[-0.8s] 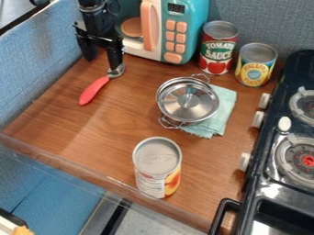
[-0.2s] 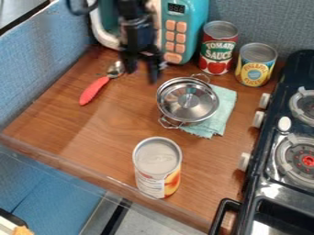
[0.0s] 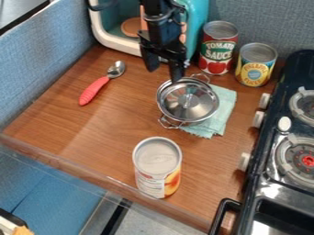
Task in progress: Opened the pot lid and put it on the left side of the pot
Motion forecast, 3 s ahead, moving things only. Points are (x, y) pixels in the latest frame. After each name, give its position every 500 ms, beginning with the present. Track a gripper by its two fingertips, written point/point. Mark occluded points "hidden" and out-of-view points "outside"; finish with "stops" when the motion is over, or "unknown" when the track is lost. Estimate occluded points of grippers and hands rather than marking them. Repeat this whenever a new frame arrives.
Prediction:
round steel pot lid: (188, 102) (188, 102) (187, 101) (185, 100) (161, 75) (132, 74) (125, 91)
black robot gripper: (152, 71)/(176, 81) (169, 81)/(194, 93) (180, 89)/(200, 100) (182, 95)/(191, 100) (159, 72)/(165, 75) (129, 71)/(136, 75) (123, 87)/(129, 90)

